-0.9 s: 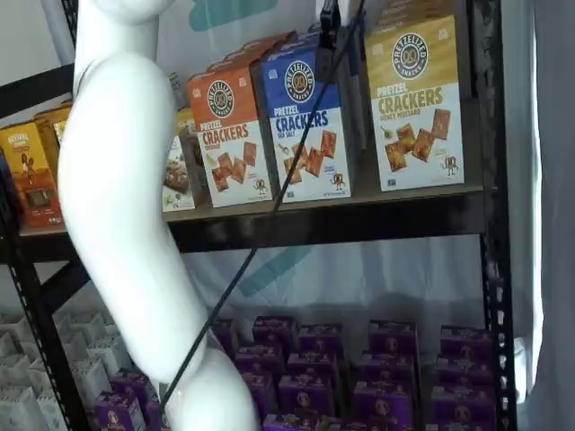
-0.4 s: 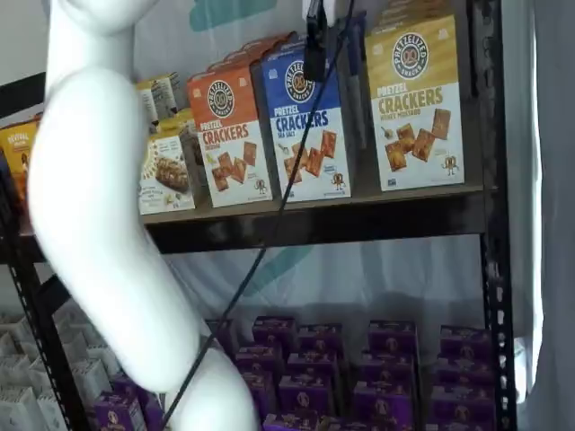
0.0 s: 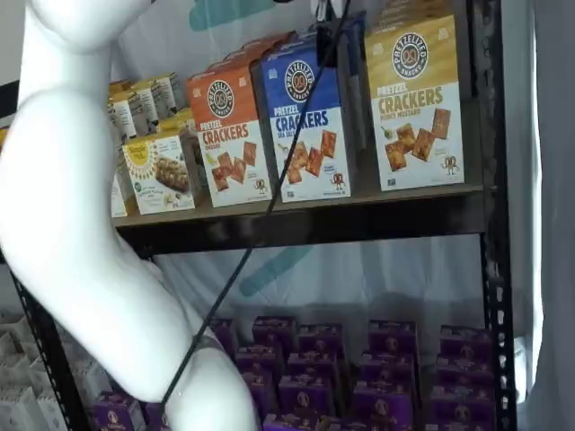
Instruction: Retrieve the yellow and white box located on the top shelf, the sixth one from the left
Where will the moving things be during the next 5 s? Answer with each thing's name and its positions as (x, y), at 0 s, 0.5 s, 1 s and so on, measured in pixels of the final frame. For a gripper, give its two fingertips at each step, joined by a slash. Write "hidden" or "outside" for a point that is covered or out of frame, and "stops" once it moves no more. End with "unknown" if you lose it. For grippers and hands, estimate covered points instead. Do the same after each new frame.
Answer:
gripper: (329, 63)/(340, 20) (360, 51)/(366, 5) (385, 59)/(388, 16) (389, 64)/(393, 26) (384, 55)/(387, 23) (388, 55)/(391, 24) (388, 59)/(390, 33) (388, 62)/(390, 40) stops

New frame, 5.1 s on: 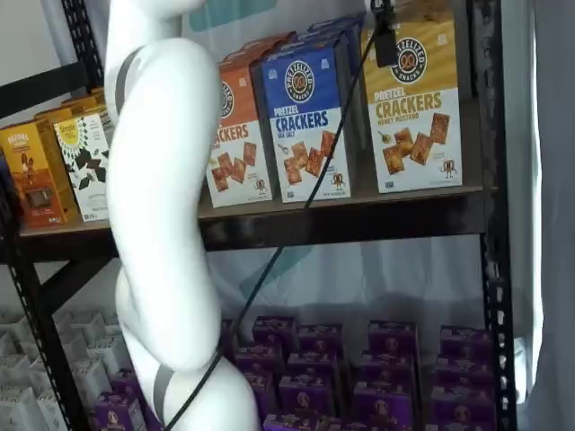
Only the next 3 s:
yellow and white pretzel crackers box: (413, 108) (409, 107) (400, 108) (381, 122) (350, 148) (320, 170) (300, 181)
gripper: (388, 59)/(390, 43) (385, 57)/(387, 41) (376, 55)/(379, 40) (354, 65)/(359, 49) (319, 95)/(326, 81) (291, 114)/(301, 101) (267, 130)/(279, 114)

